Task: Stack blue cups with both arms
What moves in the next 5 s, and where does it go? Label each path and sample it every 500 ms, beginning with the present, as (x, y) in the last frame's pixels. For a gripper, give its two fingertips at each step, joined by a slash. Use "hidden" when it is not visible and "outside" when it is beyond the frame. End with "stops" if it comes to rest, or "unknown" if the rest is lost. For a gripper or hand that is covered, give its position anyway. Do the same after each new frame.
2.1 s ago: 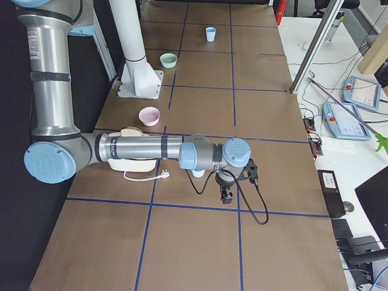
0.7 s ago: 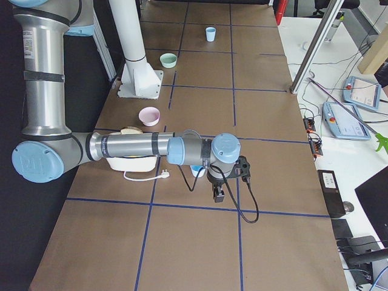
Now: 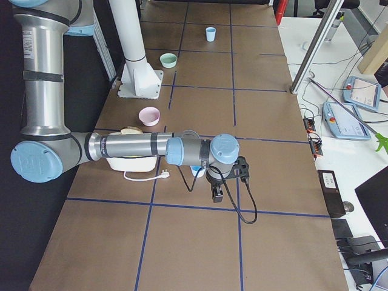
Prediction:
light blue cup: (210, 35) (210, 35) (210, 35) (210, 35) (210, 35) (214, 37) (216, 50) (216, 70) (215, 75) (215, 79) (215, 82)
robot's left gripper: outside (215, 6)/(214, 10) (211, 19)/(209, 24) (209, 22)/(208, 27) (209, 27)/(208, 32) (209, 32)/(209, 35) (215, 46)/(215, 46) (214, 72)/(214, 72) (213, 79)/(213, 79) stops

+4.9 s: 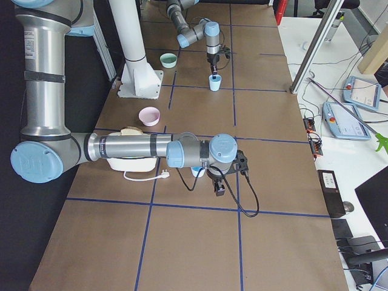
light blue cup: (198, 169) (198, 169) (198, 169) (198, 169) (198, 169) (198, 169) (198, 167) (203, 144) (210, 106) (216, 71) (216, 70)
robot's left gripper: (213, 79)/(213, 79) (214, 71)/(216, 76) (216, 60)/(218, 65) (217, 59)/(219, 64) (217, 59)/(219, 64) (217, 59)/(219, 64) (217, 59)/(219, 64) (219, 57)/(221, 63) (222, 54)/(225, 60) (226, 48)/(229, 53) (226, 47)/(228, 52)
robot's right gripper: (211, 170)/(217, 190) (211, 170)/(216, 190) (206, 169)/(210, 188) (199, 164)/(201, 182) (198, 162)/(199, 180) (196, 167)/(197, 183) (199, 171)/(199, 176) (210, 139)/(210, 139) (218, 94)/(218, 95) (215, 75)/(215, 75) (213, 74)/(213, 74)

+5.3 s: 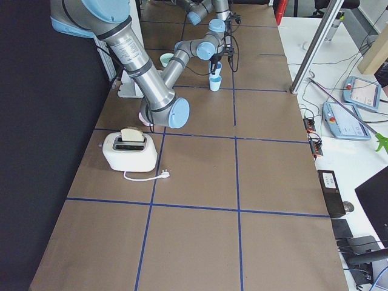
light blue cup: (215, 70) (215, 71) (215, 74) (215, 80) stops
robot's left gripper: (225, 47)/(227, 52) (225, 48)/(227, 52) (225, 48)/(227, 52) (225, 47)/(227, 52) (226, 36)/(225, 42) (232, 5)/(229, 11) outside outside outside outside outside/(215, 1)
robot's right gripper: (213, 74)/(213, 75) (214, 76)/(214, 76) (214, 75)/(213, 77) (216, 70)/(215, 79) (224, 81)/(225, 93) (227, 120)/(232, 134) (226, 158)/(233, 177) (224, 171)/(230, 190) (222, 176)/(226, 196) stops

